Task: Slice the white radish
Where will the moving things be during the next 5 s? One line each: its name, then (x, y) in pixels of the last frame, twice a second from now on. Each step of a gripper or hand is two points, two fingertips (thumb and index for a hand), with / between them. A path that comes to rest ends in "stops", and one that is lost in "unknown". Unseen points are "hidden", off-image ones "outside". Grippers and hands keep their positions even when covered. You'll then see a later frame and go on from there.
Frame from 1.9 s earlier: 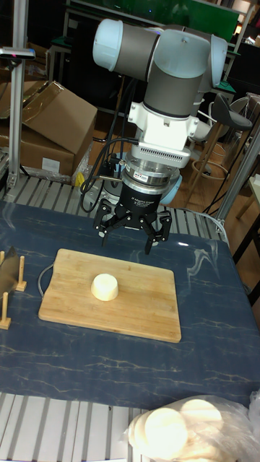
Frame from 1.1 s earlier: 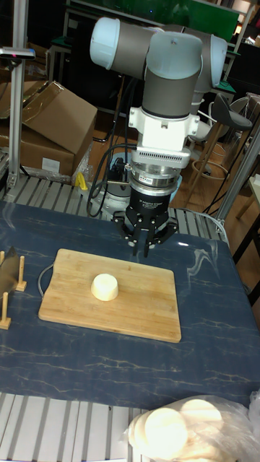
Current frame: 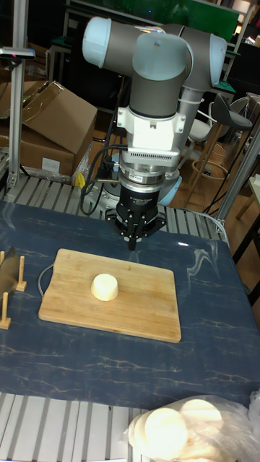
black two-finger gripper: (130, 250)/(133, 250) (131, 250)/(134, 251) (133, 253)/(136, 253) (122, 252)/(126, 252) (94, 252)/(97, 252) (79, 252)/(83, 252) (55, 254)/(58, 255) (25, 257)/(29, 257) (18, 259)/(23, 260) (4, 264)/(8, 264) (1, 270)/(1, 271)

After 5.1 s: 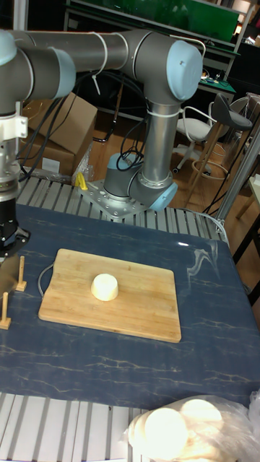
black two-finger gripper: (0, 271)/(0, 272) (0, 274)/(0, 275) (0, 275)/(1, 277) (0, 276)/(1, 280) (0, 279)/(2, 283) (0, 282)/(2, 287) (0, 282)/(3, 287) (0, 277)/(6, 281) (0, 276)/(2, 280) (0, 281)/(1, 285) (0, 287)/(0, 291)

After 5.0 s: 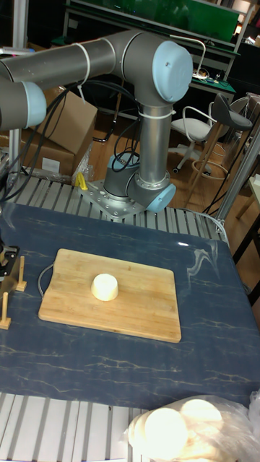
steel cleaver knife: (6, 278) (4, 279) (2, 278) (2, 273) (1, 266) (1, 259) (17, 269) (34, 280) (48, 287) (70, 288) (97, 289)
wooden peg rack: (8, 296) (6, 296) (4, 293) (4, 286) (3, 281) stops
black two-finger gripper: (0, 287)/(0, 291) (0, 292)/(0, 293) (0, 291)/(0, 292) (0, 282)/(0, 282) (0, 271)/(0, 272) (0, 257)/(0, 258) (19, 258)/(21, 259) (38, 259)/(42, 259) (50, 260)/(55, 261) (70, 261)/(74, 262) (94, 263)/(99, 263)

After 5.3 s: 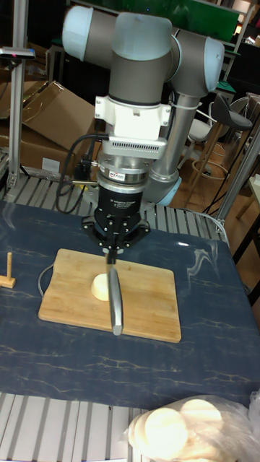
steel cleaver knife: (114, 290) (112, 291) (112, 292) (113, 293) (115, 294) (115, 295) stops
black two-finger gripper: (109, 264)/(114, 264) (111, 266)/(115, 266) (112, 267)/(117, 268) (113, 269)/(117, 270) (114, 271)/(118, 272) (114, 273)/(119, 273) (115, 274)/(119, 275) stops

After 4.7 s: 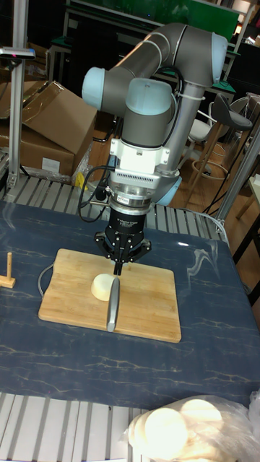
steel cleaver knife: (115, 295) (114, 296) (114, 298) (113, 301) (112, 303) (110, 300) (109, 296) (108, 293) (107, 291) (107, 289) (107, 288)
white radish piece: (105, 287) (105, 287) (105, 287) (105, 287) (104, 286) (102, 281) stops
black two-finger gripper: (115, 275)/(119, 275) (115, 276)/(119, 276) (115, 277)/(119, 277) (114, 279)/(118, 280) (113, 280)/(117, 280) (112, 277)/(116, 278) (111, 274)/(115, 275) (110, 271)/(114, 272) (110, 268)/(114, 269) (110, 267)/(114, 267) (111, 266)/(115, 267)

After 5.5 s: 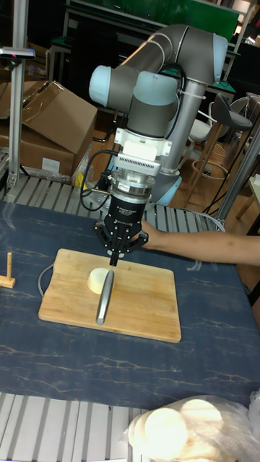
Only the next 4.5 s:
steel cleaver knife: (107, 287) (107, 288) (107, 288) (107, 289) (107, 290) (107, 291) (106, 294) (105, 297) stops
black two-finger gripper: (111, 266)/(115, 266) (111, 266)/(115, 267) (111, 267)/(115, 268) (111, 268)/(115, 269) (111, 269)/(115, 270) (111, 270)/(115, 271) (110, 273)/(114, 274) (109, 275)/(114, 276) (109, 275)/(116, 276) (109, 274)/(118, 276)
human hand: (123, 239)/(117, 233) (123, 240)/(117, 234) (124, 241)/(117, 235) (124, 242)/(117, 236) (123, 244)/(117, 238) (123, 245)/(116, 239) (123, 247)/(116, 241) stops

